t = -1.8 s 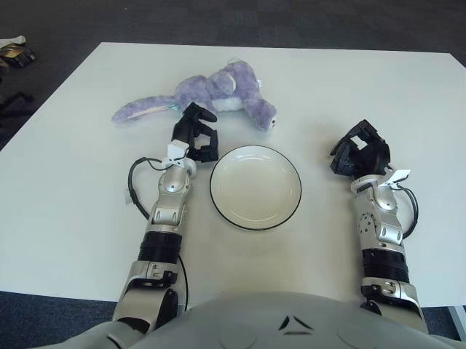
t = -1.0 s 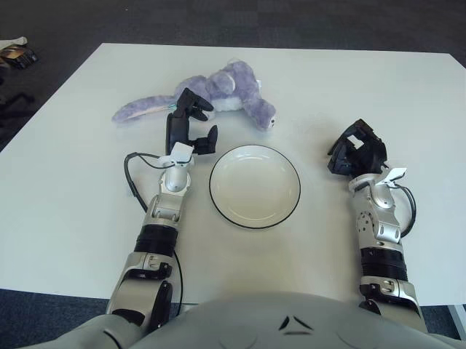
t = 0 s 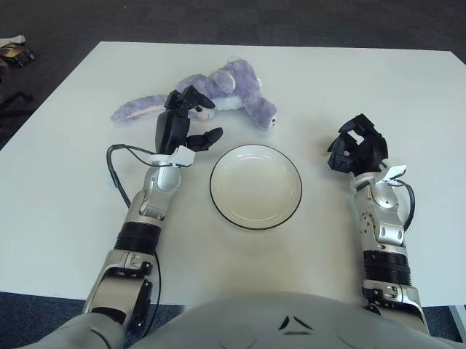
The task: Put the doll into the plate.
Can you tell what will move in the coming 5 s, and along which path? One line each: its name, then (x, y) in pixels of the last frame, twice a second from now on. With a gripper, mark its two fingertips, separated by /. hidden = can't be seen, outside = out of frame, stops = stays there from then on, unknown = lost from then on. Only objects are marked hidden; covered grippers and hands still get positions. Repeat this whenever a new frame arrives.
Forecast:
left gripper: (221, 129)/(215, 106) (221, 135)/(211, 91) (220, 127)/(211, 71) (219, 119)/(210, 50) (221, 116)/(213, 49) (222, 114)/(216, 52) (220, 116)/(219, 60) (218, 115)/(217, 64) (216, 116)/(213, 66) (215, 116)/(211, 68) (218, 116)/(211, 69)
right gripper: (342, 135)/(339, 132) (339, 135)/(335, 132) (325, 132)/(323, 128) (310, 130)/(312, 124) (306, 129)/(307, 123) (303, 130)/(304, 124) (299, 130)/(301, 124) (298, 127)/(300, 121) (298, 124)/(300, 117) (297, 121)/(300, 112) (288, 113)/(295, 99)

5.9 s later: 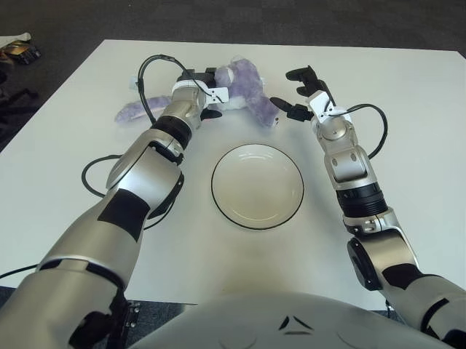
left gripper: (222, 115)/(213, 72) (225, 114)/(214, 72) (226, 113)/(215, 72) (227, 113)/(216, 72) (227, 112)/(217, 72) (228, 112)/(217, 72) (228, 111)/(217, 72) (233, 110)/(219, 71) (234, 109)/(220, 72) (235, 109)/(222, 73) (237, 108)/(224, 74)
right gripper: (270, 99)/(285, 76) (265, 96)/(282, 72) (264, 98)/(281, 76) (265, 101)/(282, 82) (264, 101)/(280, 85) (263, 97)/(277, 85) (262, 94)/(274, 86) (256, 91)/(267, 86) (257, 90)/(267, 86) (256, 91)/(268, 86) (256, 96)/(270, 86)

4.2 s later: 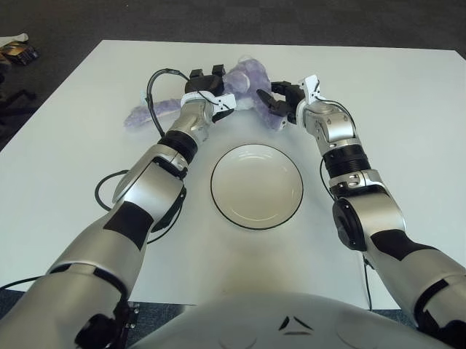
purple plush bunny: (222, 95) (223, 95) (224, 95) (228, 97) (231, 98) (233, 98) (235, 98) stops
left gripper: (234, 109)/(221, 73) (237, 108)/(224, 73) (237, 108)/(225, 74) (240, 109)/(229, 75) (242, 109)/(232, 76) (244, 110)/(234, 76) (245, 111)/(237, 77) stops
right gripper: (257, 90)/(267, 87) (256, 92)/(269, 86) (256, 98)/(270, 86) (258, 105)/(274, 86) (261, 110)/(277, 86) (265, 110)/(278, 87) (268, 111)/(280, 88) (269, 111)/(281, 89) (270, 111)/(282, 89) (271, 111)/(283, 90) (274, 111)/(286, 90)

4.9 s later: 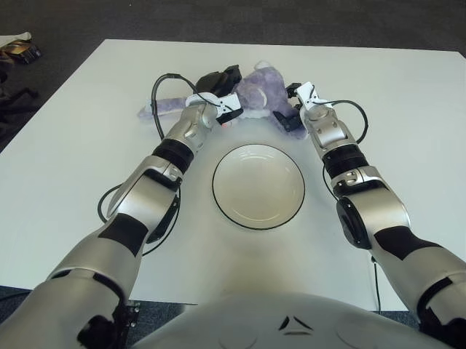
purple plush bunny: (238, 98) (242, 96) (247, 90) (250, 84) (252, 80) (253, 77) (251, 89) (252, 97) (252, 105) (255, 104) (256, 104)
left gripper: (242, 111)/(240, 79) (244, 108)/(242, 76) (245, 102)/(245, 70) (245, 97)/(246, 64) (245, 94)/(247, 59) (245, 95)/(248, 55) (242, 109)/(245, 71) (238, 116)/(242, 79) (234, 122)/(240, 87) (235, 120)/(242, 86) (235, 120)/(245, 85)
right gripper: (273, 111)/(285, 90) (277, 110)/(289, 89) (282, 104)/(294, 82) (285, 99)/(298, 76) (287, 95)/(301, 72) (292, 96)/(306, 68) (290, 114)/(305, 76) (291, 124)/(304, 80) (293, 134)/(304, 83) (296, 134)/(305, 81) (299, 135)/(306, 81)

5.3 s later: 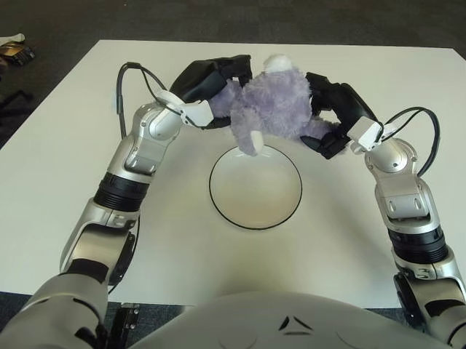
purple plush bunny: (256, 105) (256, 110) (252, 121) (249, 137) (250, 156) (254, 154) (255, 154) (254, 156) stops
left gripper: (234, 120)/(245, 86) (233, 124)/(245, 90) (227, 133)/(243, 99) (220, 143)/(240, 110) (213, 147)/(239, 116) (218, 149)/(238, 117) (222, 151)/(240, 114) (224, 154)/(246, 112) (226, 157)/(251, 105) (225, 155)/(253, 97) (214, 138)/(237, 74)
right gripper: (301, 137)/(306, 82) (302, 143)/(305, 87) (302, 150)/(302, 95) (303, 159)/(300, 113) (306, 160)/(301, 140) (306, 159)/(304, 142) (303, 156)/(305, 137) (300, 155)/(304, 131) (301, 153)/(302, 120) (311, 142)/(314, 102) (327, 127)/(326, 90)

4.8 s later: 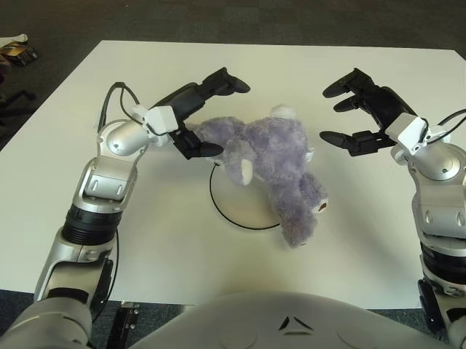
purple plush bunny: (253, 158) (253, 158) (253, 158) (253, 158) (253, 158) (253, 158) (252, 159) (252, 164) stops
left gripper: (224, 150)/(250, 89) (196, 114)/(212, 45) (170, 75)/(173, 16) (167, 65)/(173, 9) (169, 65)/(175, 11) (198, 87)/(200, 66) (201, 92)/(205, 80) (195, 98)/(201, 90) (198, 101)/(205, 95) (198, 102)/(202, 95) (198, 105)/(200, 97)
right gripper: (320, 135)/(323, 95) (341, 111)/(334, 80) (362, 95)/(355, 65) (360, 95)/(355, 68) (361, 95)/(356, 68) (361, 87)/(354, 78) (352, 92)/(347, 90) (348, 101)/(347, 100) (336, 113)/(336, 110) (334, 117)/(334, 114) (332, 120)/(335, 117)

